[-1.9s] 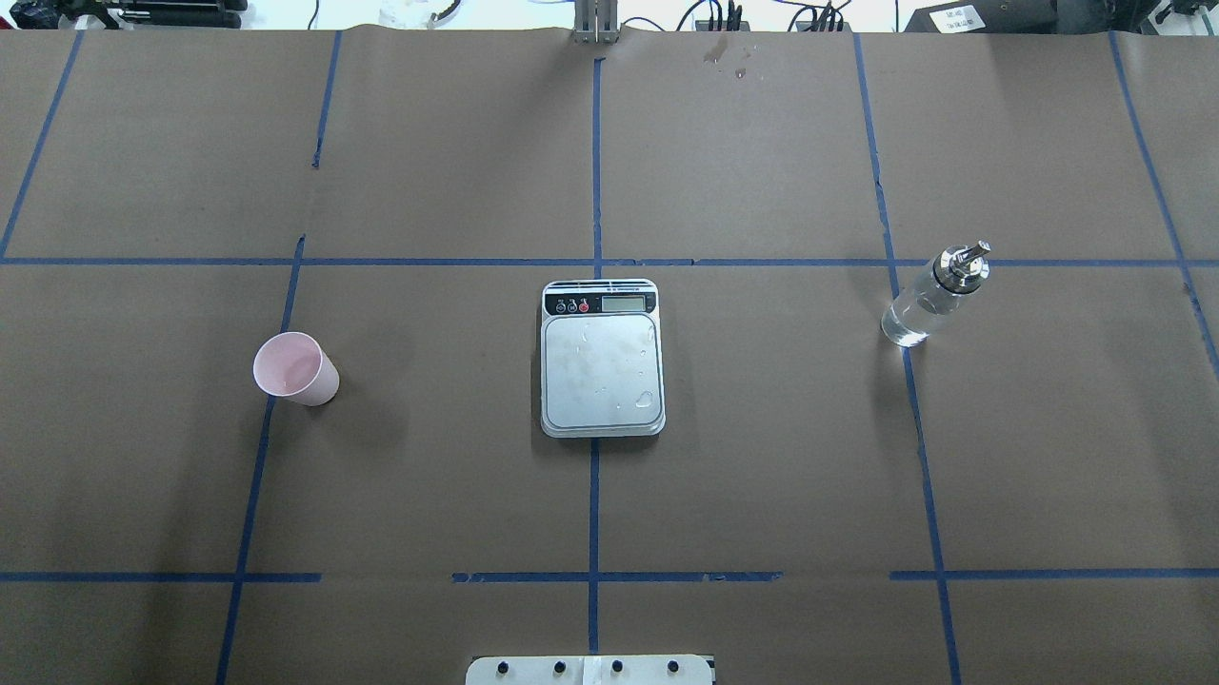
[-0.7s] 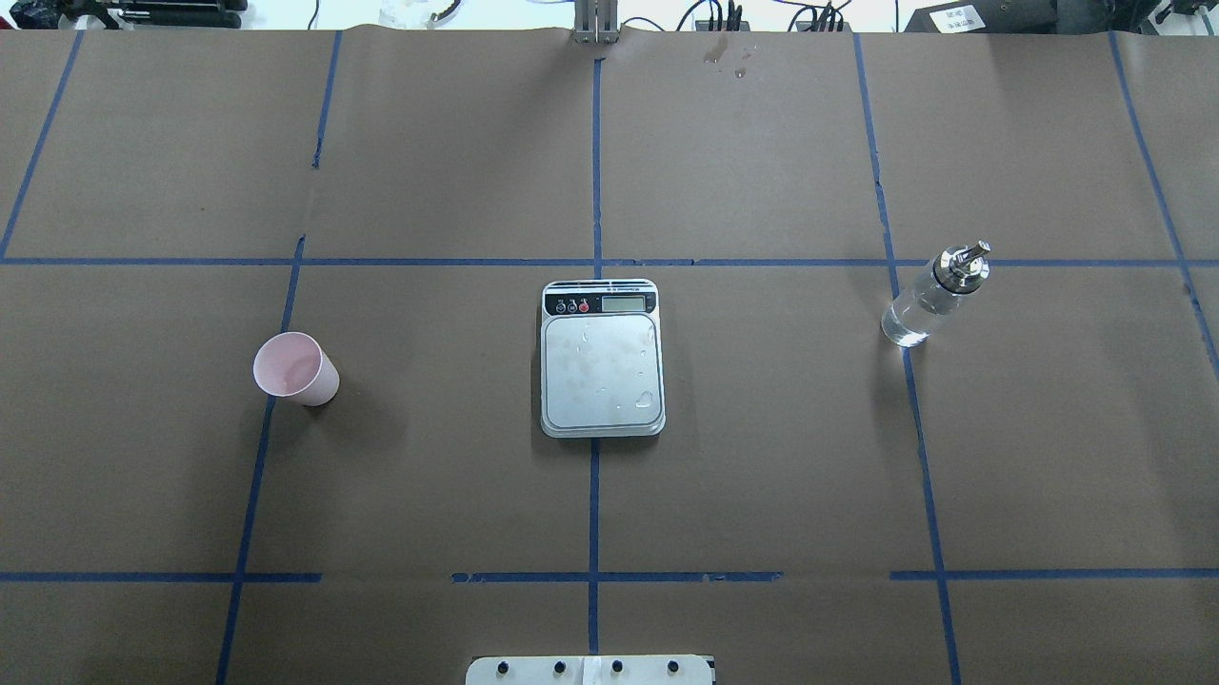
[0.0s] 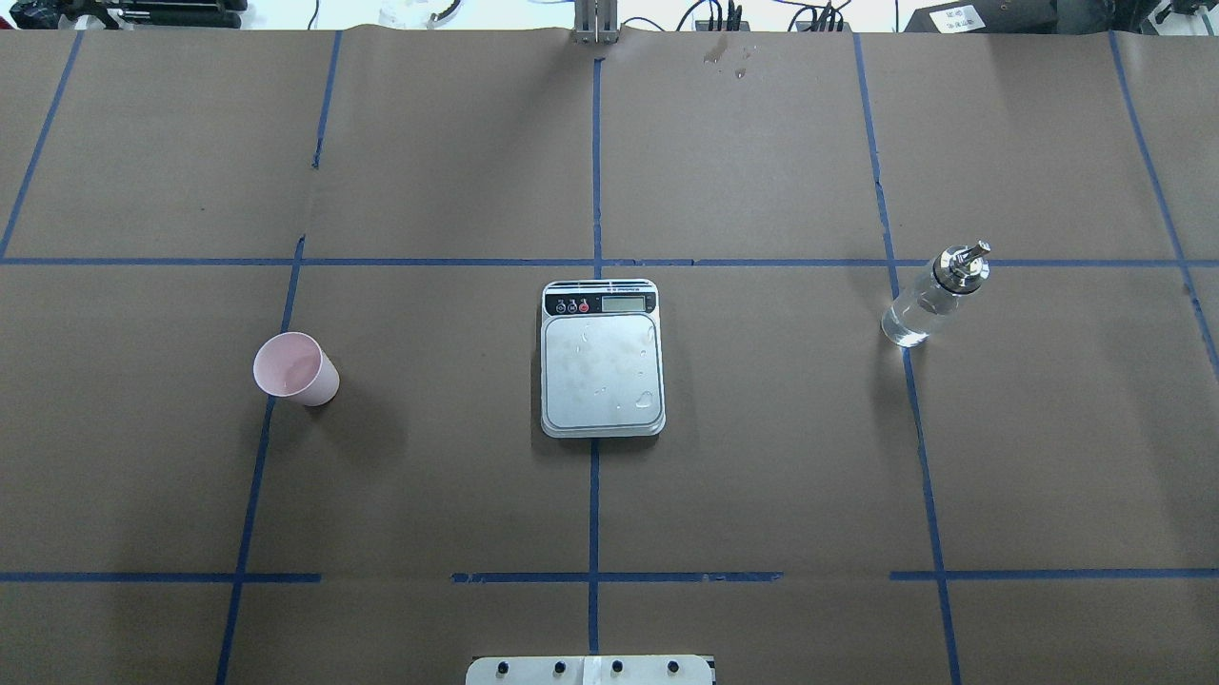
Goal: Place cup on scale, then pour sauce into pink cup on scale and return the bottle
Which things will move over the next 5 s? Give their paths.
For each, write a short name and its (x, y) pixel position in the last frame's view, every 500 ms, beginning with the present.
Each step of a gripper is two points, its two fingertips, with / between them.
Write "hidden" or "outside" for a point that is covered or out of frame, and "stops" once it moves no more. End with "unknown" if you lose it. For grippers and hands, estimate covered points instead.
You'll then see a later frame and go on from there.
pink cup: (297, 369) (297, 369) (297, 369) (297, 369) (297, 369) (297, 369) (303, 363) (327, 338) (351, 312) (422, 278) (542, 301)
robot's left gripper: outside (51, 207)/(125, 210) (183, 304)/(257, 287) (206, 331)/(280, 315) (221, 352)/(294, 339) (223, 367)/(296, 356) (243, 375)/(295, 367) (290, 371)/(293, 371) (305, 330)/(307, 330) (391, 284)/(394, 283) (499, 294)/(501, 293)
robot's right gripper: outside outside outside outside outside outside outside outside outside outside (1165, 244)/outside

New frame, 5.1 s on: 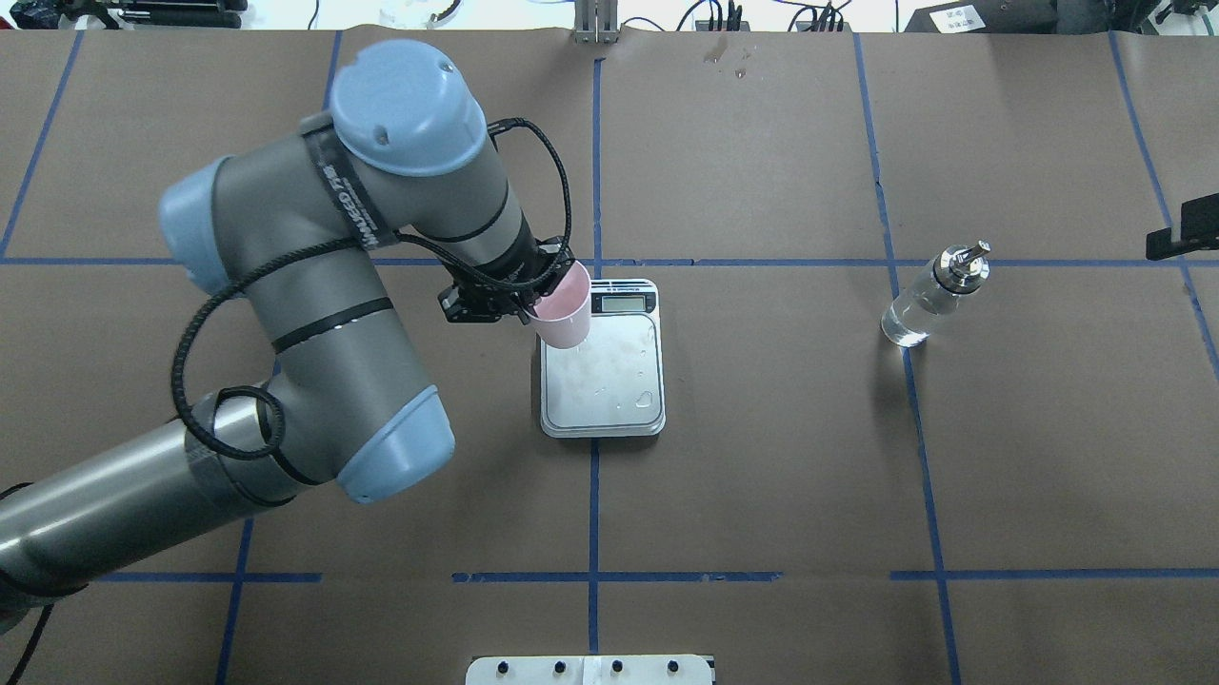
pink cup: (560, 304) (595, 307) (603, 308) (602, 312) (595, 329) (588, 352) stops
robot's left gripper: (512, 304)/(515, 303) (584, 323)/(586, 321) (575, 318)/(577, 317) (574, 321)/(577, 320) (569, 336)/(572, 335) (563, 360)/(566, 359) (544, 371)/(588, 350) (501, 352)/(581, 323) (438, 322)/(523, 299) (383, 298)/(472, 283) (337, 287)/(428, 281)
robot's right gripper: (1154, 248)/outside (1108, 262)/(1196, 281) (1094, 258)/(1187, 276) (1070, 263)/(1166, 280) (1049, 290)/(1144, 302) (1031, 296)/(1128, 304) (1020, 299)/(1117, 303) (1001, 310)/(1099, 310) (953, 320)/(1038, 319) (935, 338)/(1011, 333) (924, 351)/(995, 340)

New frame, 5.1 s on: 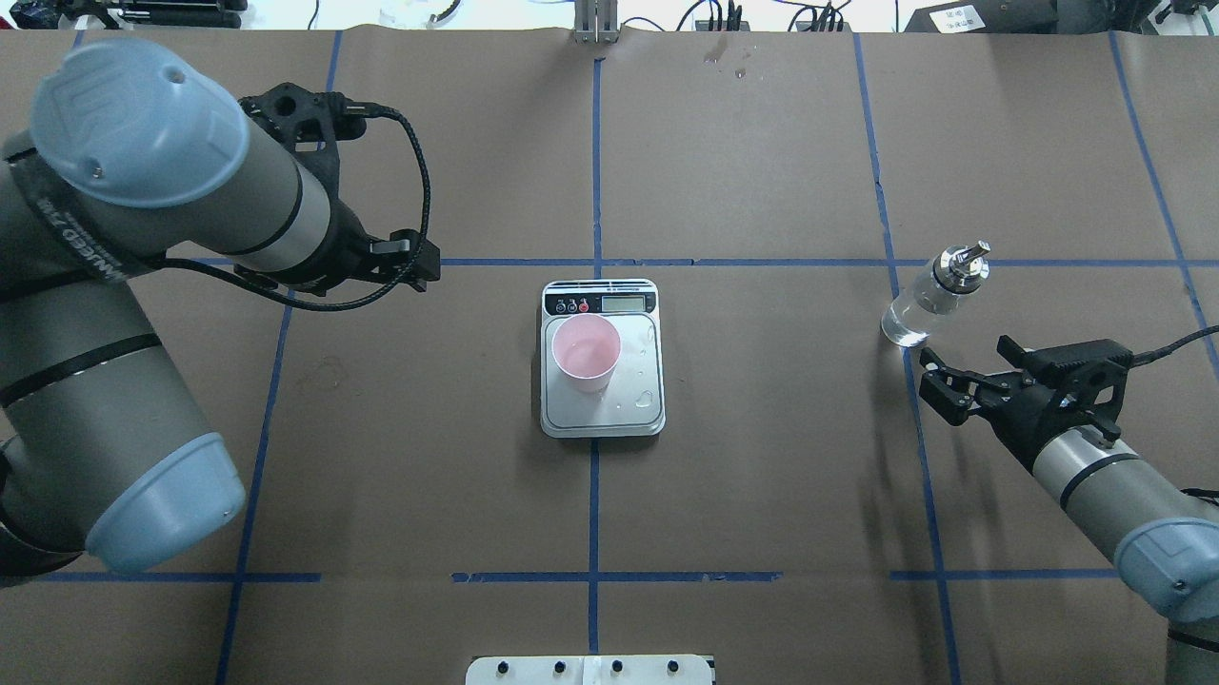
clear glass bottle with metal spout: (933, 297) (933, 297) (933, 297) (933, 297) (933, 297) (933, 296) (935, 291) (922, 273) (921, 239) (915, 205) (856, 174)
robot's left gripper: (329, 285)/(419, 282) (248, 263)/(339, 275) (218, 259)/(310, 272) (193, 251)/(285, 269) (143, 230)/(235, 256) (130, 226)/(222, 254) (130, 227)/(222, 254) (130, 227)/(223, 254) (126, 222)/(219, 249) (44, 191)/(138, 229) outside
robot's right gripper: (921, 351)/(992, 340) (906, 350)/(975, 338) (904, 339)/(974, 326) (907, 322)/(977, 310) (893, 308)/(962, 298) (893, 300)/(963, 290) (883, 293)/(952, 284) (876, 273)/(924, 267) (873, 246)/(922, 237) (872, 219)/(928, 204) (813, 192)/(870, 175)

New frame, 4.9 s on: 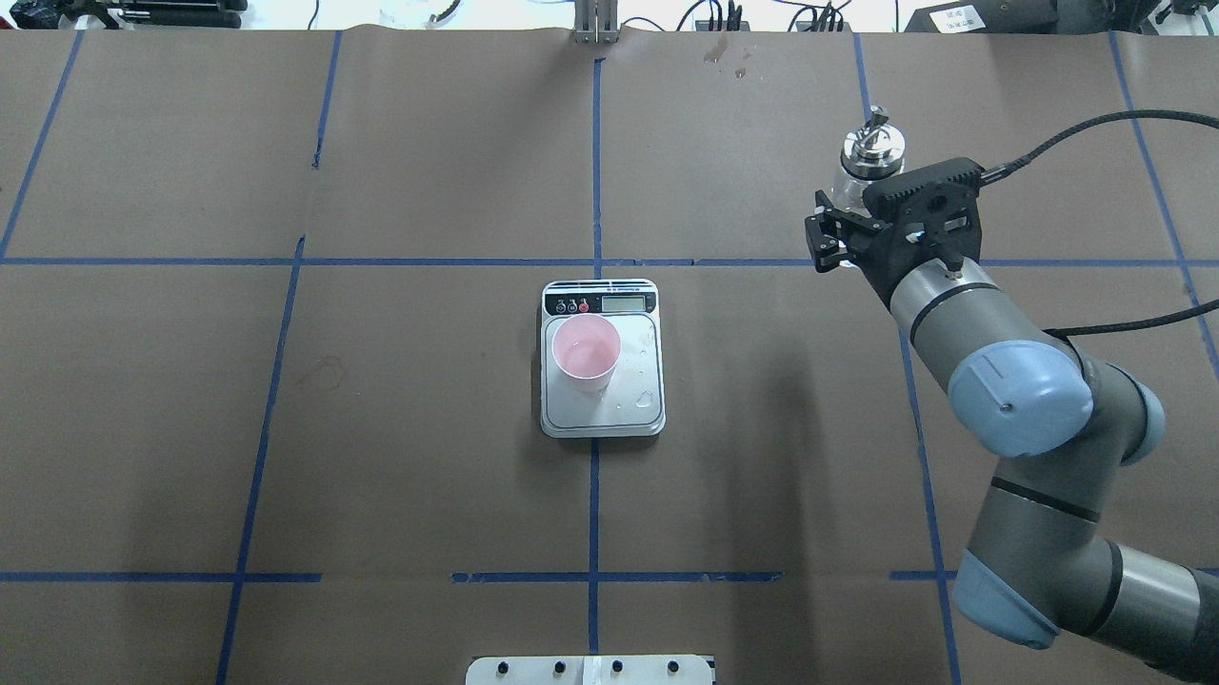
clear glass bottle with metal spout: (865, 177) (807, 161) (795, 172) (777, 199) (762, 226) (763, 250) (764, 274) (760, 277) (755, 270) stops
robot's left gripper: outside/(15, 201) outside outside outside outside outside outside outside outside stops
robot's right gripper: (823, 196)/(880, 179) (769, 184)/(826, 162) (768, 199)/(822, 168) (756, 223)/(809, 190) (731, 248)/(783, 214) (733, 276)/(774, 241) (758, 273)/(782, 236) (750, 269)/(768, 233) (749, 259)/(760, 223) (755, 249)/(759, 215) (755, 247)/(759, 213)

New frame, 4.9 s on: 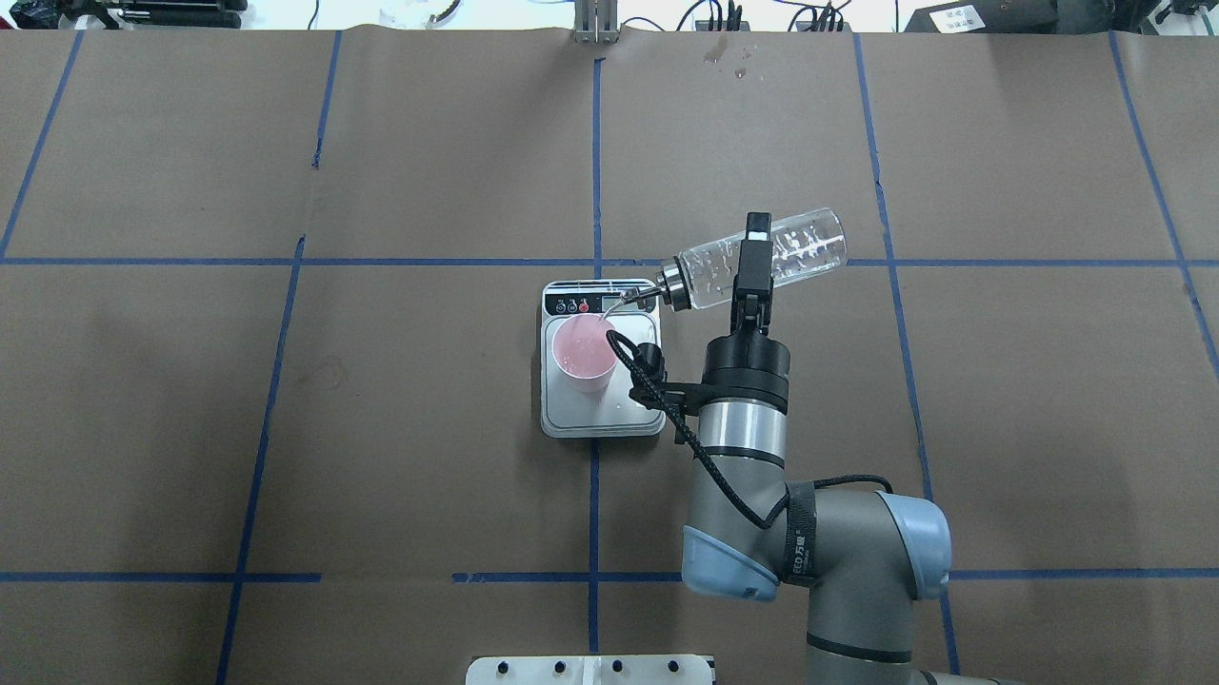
clear glass bottle with metal spout: (750, 263) (749, 263) (745, 264) (740, 268) (734, 272) (726, 275) (719, 277) (717, 243) (771, 170) (868, 132) (948, 152)
robot's right gripper: (755, 247)/(759, 213) (754, 247)/(757, 213) (751, 250)/(754, 216) (748, 254)/(751, 221) (738, 260)/(744, 226) (733, 268)/(745, 233) (723, 273)/(744, 237) (695, 254)/(739, 215) (730, 191)/(790, 158) (841, 141)/(903, 117) (904, 164)/(965, 158)

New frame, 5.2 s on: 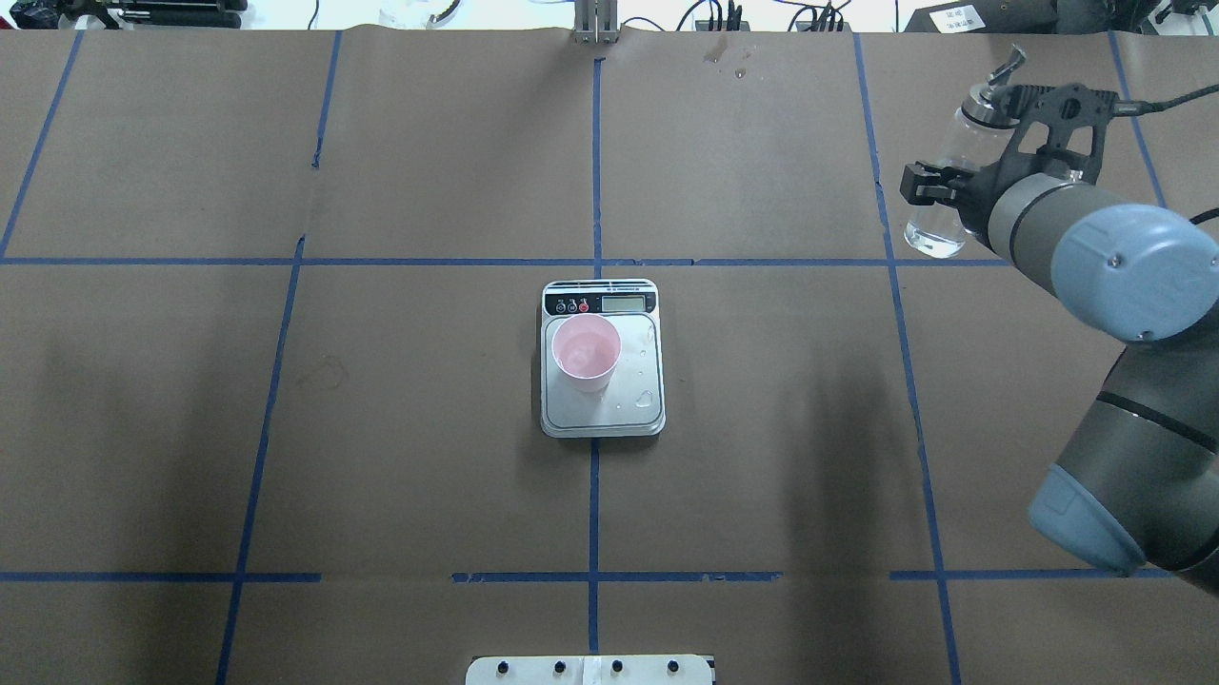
clear glass bottle with metal spout: (966, 164) (963, 212) (949, 253) (941, 274) (934, 284) (927, 295) (924, 300) stops
robot's right gripper: (916, 169)/(974, 173) (923, 203)/(974, 209) (902, 248)/(955, 250) (907, 270)/(960, 269) (896, 278)/(949, 277) (889, 287)/(941, 286) (887, 292)/(939, 291) (885, 296)/(936, 294) stops

